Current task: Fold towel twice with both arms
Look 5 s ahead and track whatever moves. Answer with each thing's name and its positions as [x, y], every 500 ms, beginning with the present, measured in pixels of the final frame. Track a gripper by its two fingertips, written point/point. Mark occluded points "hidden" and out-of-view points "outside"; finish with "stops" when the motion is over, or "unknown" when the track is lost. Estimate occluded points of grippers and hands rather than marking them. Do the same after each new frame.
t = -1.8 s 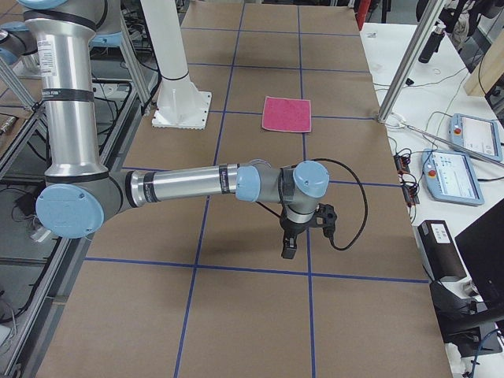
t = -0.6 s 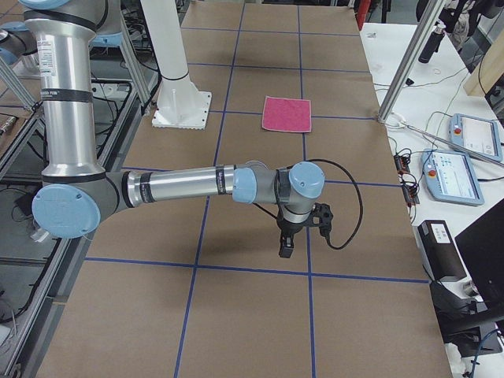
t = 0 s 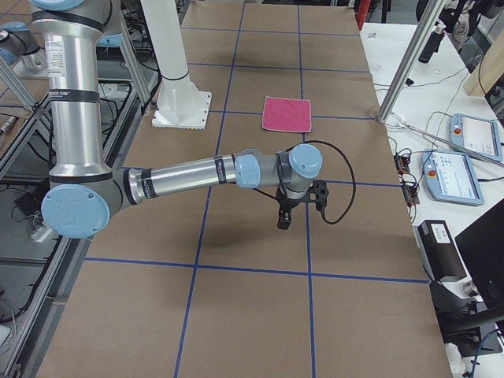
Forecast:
robot's left gripper: outside outside/[281, 1] [284, 11]/[288, 14] [288, 25]/[293, 28] [287, 35]/[293, 39] [287, 37]/[293, 41] stops
robot's right gripper: [281, 201]/[281, 225] [283, 167]/[278, 188] [281, 134]/[272, 150] [272, 115]/[262, 129] [271, 115]/[260, 126] [270, 120]/[259, 128] [267, 122]/[258, 130] [265, 123]/[258, 129] [264, 125]/[260, 128] [262, 125]/[262, 125] [262, 124]/[262, 124]

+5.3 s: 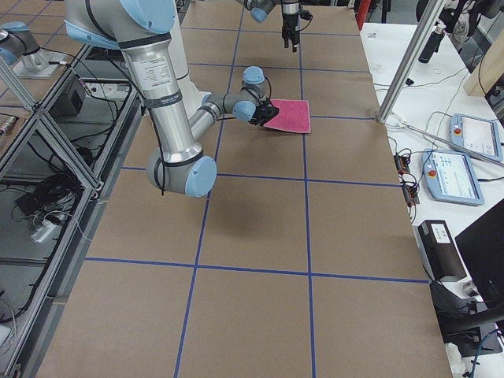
robot's left gripper: [286, 47]/[294, 50] [275, 66]/[282, 70] [264, 79]/[271, 84] [260, 85]/[265, 90] [258, 89]/[264, 94] [257, 92]/[262, 96] [258, 95]/[261, 98] [256, 93]/[261, 98] [257, 96]/[261, 99] stops

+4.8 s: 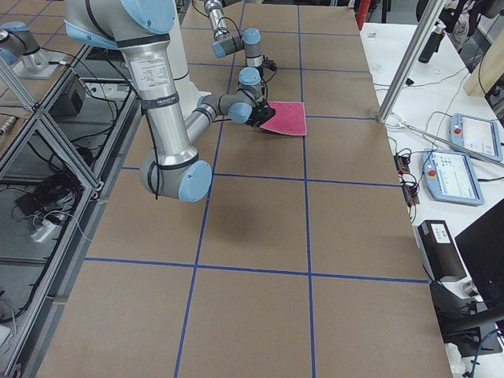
robot's left gripper: [257, 98]/[261, 101] [258, 98]/[261, 101] [258, 99]/[260, 101] [259, 99]/[260, 100] [260, 99]/[260, 99] [260, 98]/[260, 98] [258, 94]/[258, 94] [255, 90]/[255, 90] [258, 90]/[258, 90] [268, 91]/[268, 91] [278, 92]/[278, 92]
robot's right gripper: [258, 125]/[258, 125] [258, 125]/[258, 125] [258, 125]/[258, 125] [258, 125]/[258, 125] [258, 125]/[258, 125] [257, 124]/[257, 124] [253, 121]/[253, 121] [250, 119]/[250, 119] [256, 120]/[256, 120] [268, 121]/[268, 121] [277, 122]/[277, 122]

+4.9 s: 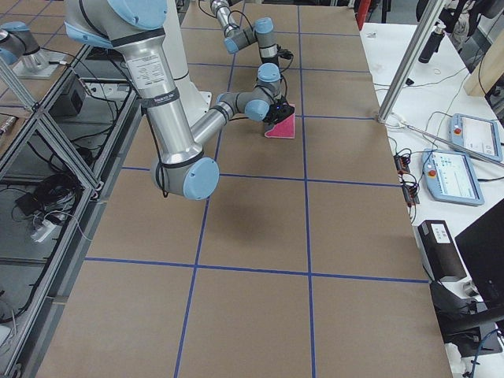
robot's left gripper: [276, 92]/[276, 92] [282, 93]/[282, 93] [286, 94]/[286, 94] [289, 94]/[289, 94] [290, 96]/[290, 96] [292, 97]/[292, 97] [292, 98]/[292, 98] [292, 97]/[294, 98] [292, 94]/[299, 96] [294, 92]/[301, 94] [294, 90]/[302, 92]
robot's right gripper: [275, 122]/[275, 122] [281, 125]/[281, 125] [285, 127]/[285, 127] [288, 126]/[288, 126] [289, 127]/[289, 127] [289, 127]/[289, 127] [290, 126]/[290, 126] [291, 126]/[291, 126] [293, 125]/[291, 126] [298, 119]/[285, 128] [290, 121]/[276, 130]

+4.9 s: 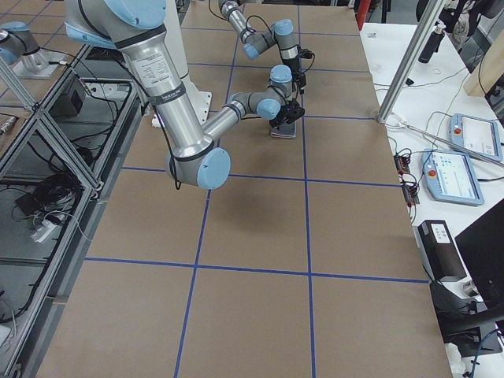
robot's right gripper: [293, 119]/[278, 128] [281, 128]/[269, 134] [277, 129]/[266, 134] [274, 129]/[265, 133] [272, 130]/[267, 132] [276, 128]/[265, 133] [277, 129]/[265, 134] [275, 130]/[266, 134] [271, 131]/[271, 131] [271, 129]/[271, 129] [267, 125]/[267, 125]

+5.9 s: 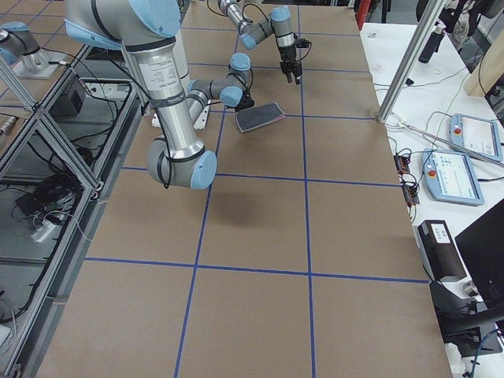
robot's left gripper: [291, 81]/[298, 83] [290, 81]/[297, 82] [283, 81]/[290, 83] [274, 91]/[279, 93] [272, 96]/[276, 98] [273, 99]/[277, 101] stops
robot's right gripper: [237, 110]/[237, 110] [234, 106]/[232, 107] [254, 103]/[240, 107] [274, 104]/[257, 110] [278, 106]/[261, 113] stops

